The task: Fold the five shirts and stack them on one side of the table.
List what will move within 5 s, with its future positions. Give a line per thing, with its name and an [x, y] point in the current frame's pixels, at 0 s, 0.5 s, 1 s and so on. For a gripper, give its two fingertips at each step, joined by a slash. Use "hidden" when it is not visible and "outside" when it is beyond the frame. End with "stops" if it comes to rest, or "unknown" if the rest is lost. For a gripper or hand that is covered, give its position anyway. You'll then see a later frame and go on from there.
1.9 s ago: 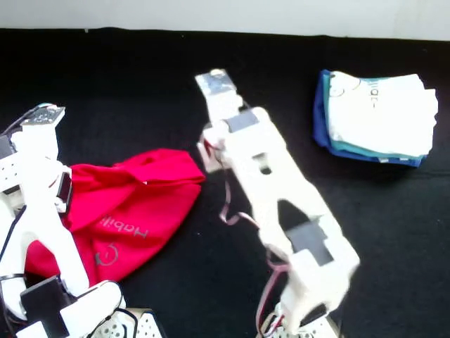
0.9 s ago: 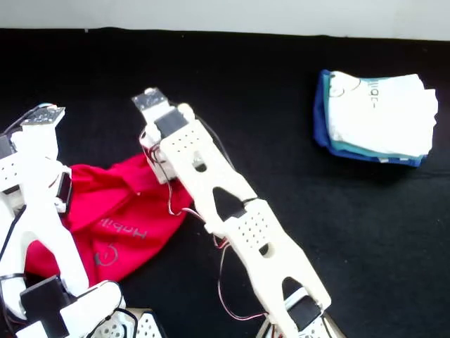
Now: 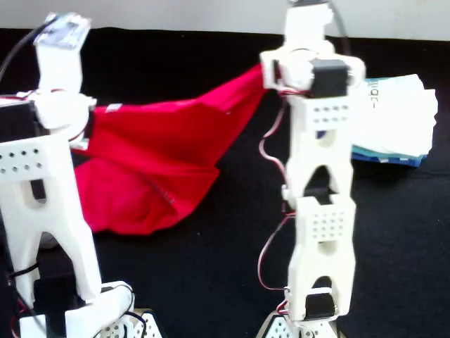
red T-shirt: [151, 155] [192, 111] [206, 108] [236, 120] [247, 156] [243, 211] [233, 198] [204, 157] [188, 160] [195, 176] [198, 183]
left gripper: [77, 119]/[82, 120] [69, 76]/[75, 76] [54, 68]/[61, 67] [30, 87]/[38, 87] [23, 127]/[32, 125] [9, 176]/[19, 182] [27, 154]/[37, 158] [59, 99]/[66, 98] [78, 95]/[84, 96] [89, 135]/[94, 136] [93, 170]/[99, 171]
right gripper: [283, 68]/[290, 67] [351, 18]/[359, 18] [392, 2]/[403, 2] [426, 13]/[440, 16] [439, 48]/[449, 49] [447, 134]/[449, 140] [415, 83]/[422, 90] [346, 20]/[357, 23] [298, 57]/[306, 57] [288, 114]/[294, 113] [290, 148]/[296, 147]

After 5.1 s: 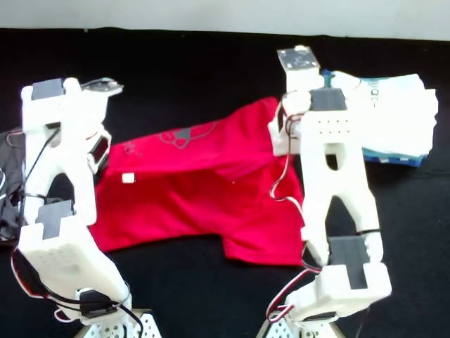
red T-shirt: [199, 184] [199, 192] [200, 194] [201, 194] [202, 195] [200, 196] [200, 196] [198, 193] [191, 181] stops
left gripper: [94, 176]/[99, 177] [95, 208]/[101, 210] [101, 223]/[106, 225] [104, 228]/[110, 230] [104, 231]/[110, 232] [89, 233]/[120, 245] [75, 175]/[101, 182] [89, 172]/[115, 180] [101, 149]/[107, 151] [86, 141]/[98, 144] [72, 133]/[89, 136]
right gripper: [290, 152]/[297, 151] [292, 204]/[299, 203] [295, 220]/[301, 220] [295, 231]/[301, 230] [296, 235]/[306, 234] [296, 233]/[320, 231] [283, 178]/[309, 174] [274, 161]/[297, 156] [285, 155]/[292, 154] [286, 143]/[298, 141] [286, 130]/[304, 128]

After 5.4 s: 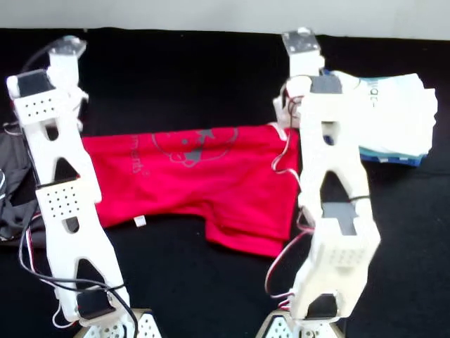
red T-shirt: [191, 180] [191, 180] [190, 180] [186, 179] [183, 178] stops
left gripper: [61, 127]/[82, 130] [69, 169]/[89, 174] [77, 200]/[96, 206] [78, 188]/[89, 191] [77, 180]/[84, 182] [75, 192]/[82, 194] [81, 201]/[87, 204] [81, 201]/[87, 204] [69, 187]/[75, 189] [69, 187]/[76, 189] [70, 190]/[77, 192]
right gripper: [287, 120]/[309, 118] [277, 133]/[300, 129] [268, 153]/[291, 147] [267, 199]/[289, 191] [250, 232]/[271, 220] [219, 239]/[236, 223] [217, 228]/[233, 213] [220, 230]/[227, 224] [215, 244]/[221, 239] [201, 241]/[212, 229] [196, 239]/[209, 225]

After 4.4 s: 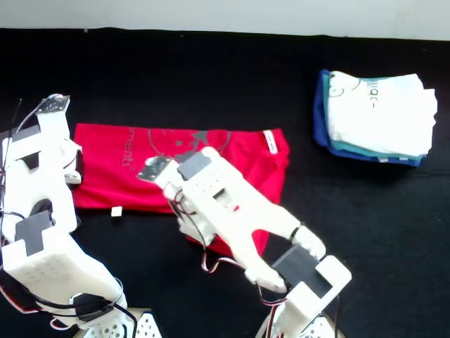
left gripper: [69, 187]/[75, 189] [70, 190]/[77, 192] [71, 192]/[78, 194] [71, 189]/[77, 192] [70, 184]/[77, 187] [68, 184]/[75, 187] [86, 195]/[92, 197] [81, 193]/[88, 195] [78, 192]/[84, 194] stops
right gripper: [202, 241]/[213, 230] [197, 240]/[210, 226] [194, 238]/[208, 223] [193, 237]/[207, 223] [194, 249]/[207, 234] [193, 225]/[209, 210] [241, 216]/[260, 204] [236, 228]/[254, 214] [228, 243]/[246, 228] [216, 265]/[232, 246] [217, 255]/[233, 237]

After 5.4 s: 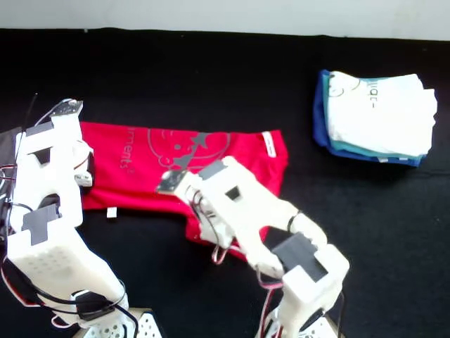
red T-shirt: [176, 179] [175, 177] [174, 167] stops
right gripper: [218, 246]/[234, 230] [234, 214]/[240, 209] [237, 170]/[243, 166] [248, 145]/[258, 141] [257, 138]/[272, 133] [246, 176]/[265, 167] [237, 177]/[255, 168] [242, 169]/[260, 161] [248, 161]/[265, 154] [248, 158]/[265, 151] [241, 163]/[257, 156]

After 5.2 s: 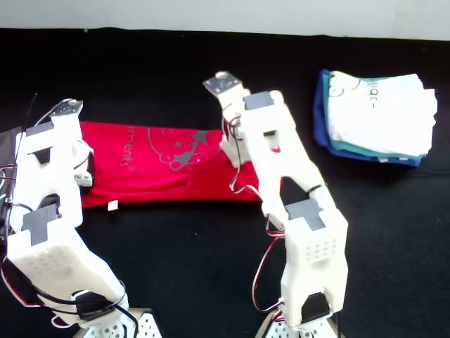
left gripper: [78, 192]/[84, 194] [78, 192]/[84, 194] [78, 192]/[84, 194] [78, 192]/[84, 194] [78, 192]/[84, 194] [78, 192]/[84, 194] [78, 191]/[87, 193] [71, 180]/[92, 180] [63, 170]/[94, 167] [62, 171]/[92, 167] [60, 172]/[90, 168]
right gripper: [238, 165]/[255, 158] [240, 167]/[255, 160] [242, 168]/[255, 163] [245, 164]/[256, 160] [247, 156]/[256, 153] [264, 123]/[276, 121] [285, 139]/[299, 137] [306, 207]/[320, 207] [321, 253]/[334, 254] [322, 256]/[335, 258] [323, 259]/[336, 261]

